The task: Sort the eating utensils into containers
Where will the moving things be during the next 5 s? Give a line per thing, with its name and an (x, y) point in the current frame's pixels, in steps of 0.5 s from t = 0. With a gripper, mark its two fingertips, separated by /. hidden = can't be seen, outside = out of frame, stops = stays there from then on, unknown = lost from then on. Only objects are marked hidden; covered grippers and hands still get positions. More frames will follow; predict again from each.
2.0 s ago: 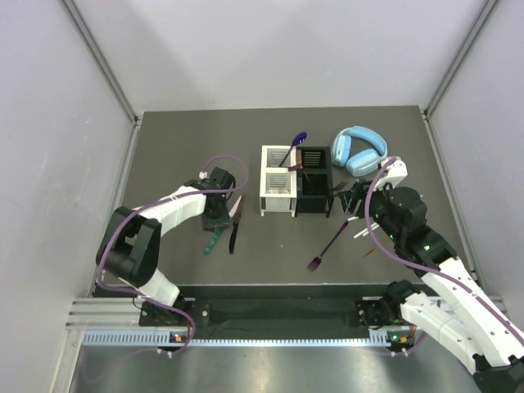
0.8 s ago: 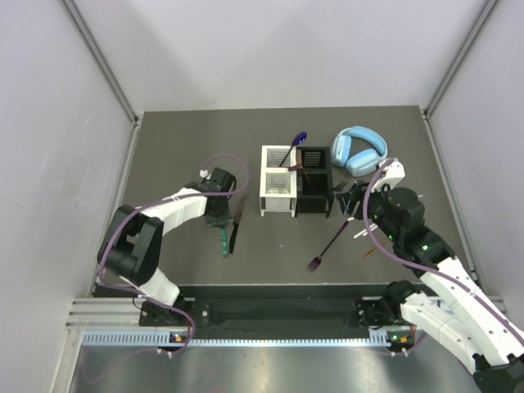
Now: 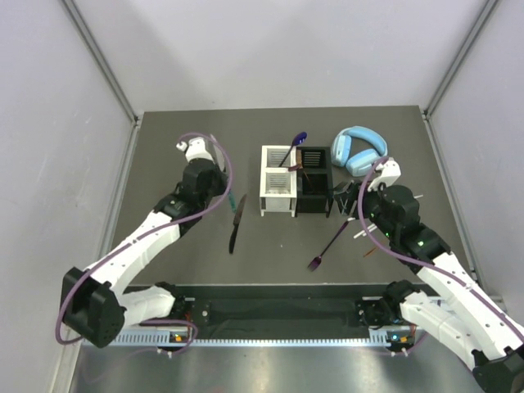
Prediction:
teal-handled knife: (224, 174) (255, 144) (262, 150) (269, 157) (274, 163) stops
left gripper: (221, 177)/(227, 175) (254, 156)/(259, 155) (260, 162)/(266, 161) (266, 168)/(272, 168) (267, 174)/(275, 174) (244, 175)/(263, 177) (227, 183)/(253, 186) (228, 212)/(248, 214) (228, 230)/(242, 231) (225, 228)/(234, 228) (224, 218)/(234, 218)

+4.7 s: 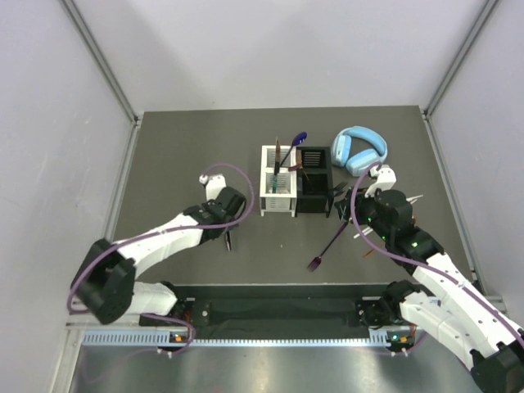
teal-handled knife: (276, 165) (276, 165) (276, 165) (279, 164) (286, 163) stops
black knife: (227, 220) (239, 213) (248, 208) (248, 208) (248, 208) (248, 208) (248, 208) (248, 208) (248, 208) (246, 208) (244, 209)
left gripper: (224, 227)/(230, 227) (224, 210)/(237, 210) (228, 202)/(245, 200) (241, 219)/(257, 210) (246, 217)/(260, 208) (245, 219)/(259, 209) (244, 218)/(256, 209) (243, 215)/(254, 208) (244, 214)/(253, 208) stops

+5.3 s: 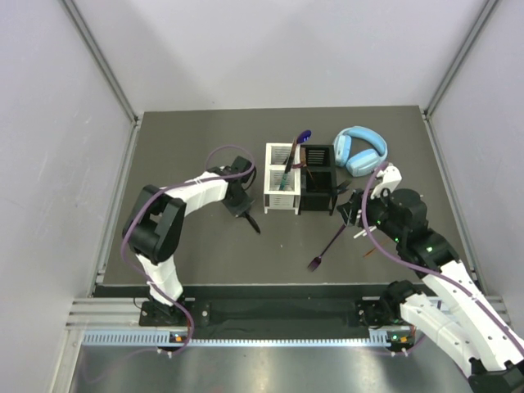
black knife: (243, 210) (220, 233) (217, 230) stops
left gripper: (242, 216)/(248, 211) (220, 241)/(227, 236) (212, 238)/(224, 231) (214, 236)/(229, 227) (206, 237)/(227, 224) (201, 238)/(221, 225) (200, 237)/(218, 225) (203, 241)/(221, 228) (206, 241)/(222, 228) stops
right gripper: (337, 207)/(348, 226) (336, 206)/(347, 225) (333, 204)/(344, 223) (330, 201)/(340, 219) (327, 142)/(337, 155) (333, 144)/(347, 157) (338, 151)/(358, 163) (328, 147)/(349, 158) (325, 148)/(346, 158) (326, 153)/(346, 161) (326, 154)/(346, 162)

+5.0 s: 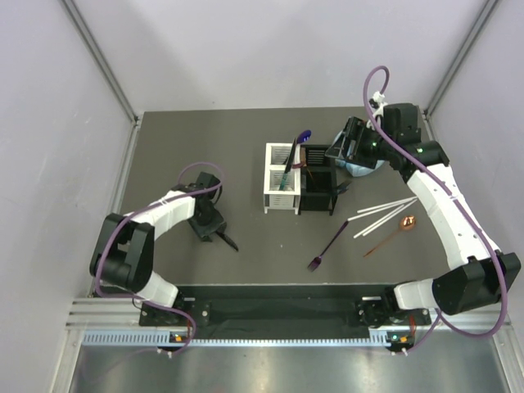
black knife: (217, 230) (215, 231) (218, 231) (221, 219) (224, 213) (229, 190) (237, 161) (266, 148) (277, 150) (279, 159) (281, 166)
left gripper: (210, 242)/(224, 228) (213, 235)/(220, 231) (216, 235)/(223, 232) (219, 224)/(226, 221) (222, 219)/(229, 217) (227, 196)/(233, 194) (235, 169)/(241, 167) (264, 160)/(270, 158) (274, 165)/(280, 163) (275, 172)/(283, 171) (272, 176)/(284, 171)

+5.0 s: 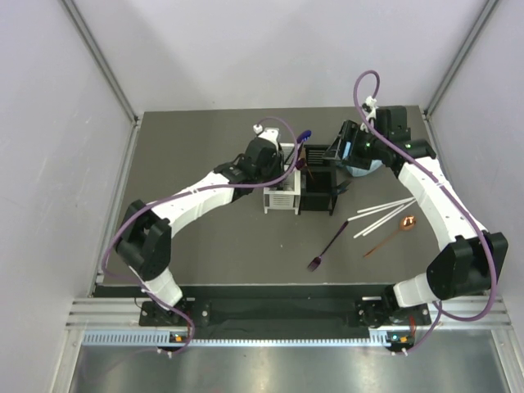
white chopstick: (381, 209) (381, 209) (381, 209) (381, 209) (381, 209) (381, 209) (382, 209) (389, 172) (396, 133) (386, 109) (365, 96)
white chopstick: (390, 204) (390, 204) (390, 204) (390, 204) (390, 204) (391, 203) (392, 202) (403, 157) (415, 109) (402, 100) (372, 116)
left gripper: (273, 178)/(285, 173) (250, 152)/(262, 145) (230, 162)/(246, 155) (214, 184)/(234, 175) (213, 188)/(234, 179) (212, 190)/(234, 181) (211, 192)/(233, 184) (211, 193)/(233, 185) (211, 194)/(233, 186) (210, 195)/(232, 187) (208, 197)/(231, 190)
right gripper: (323, 156)/(341, 164) (337, 150)/(358, 159) (372, 163)/(389, 178) (368, 192)/(387, 211) (366, 198)/(383, 216) (371, 203)/(382, 215) (376, 207)/(381, 213) (384, 173)/(388, 178) (391, 137)/(395, 141) (380, 121)/(384, 124) (356, 119)/(361, 121)

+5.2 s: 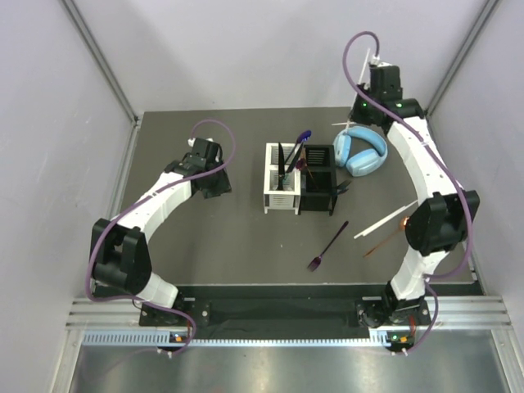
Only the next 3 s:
white chopstick: (358, 91) (330, 124) (321, 134) (324, 139) (329, 145) stops
right gripper: (348, 118)/(353, 120) (326, 150)/(331, 151) (317, 159)/(323, 160) (335, 131)/(344, 134) (359, 94)/(371, 101) (369, 110)/(383, 119) (375, 90)/(386, 100)

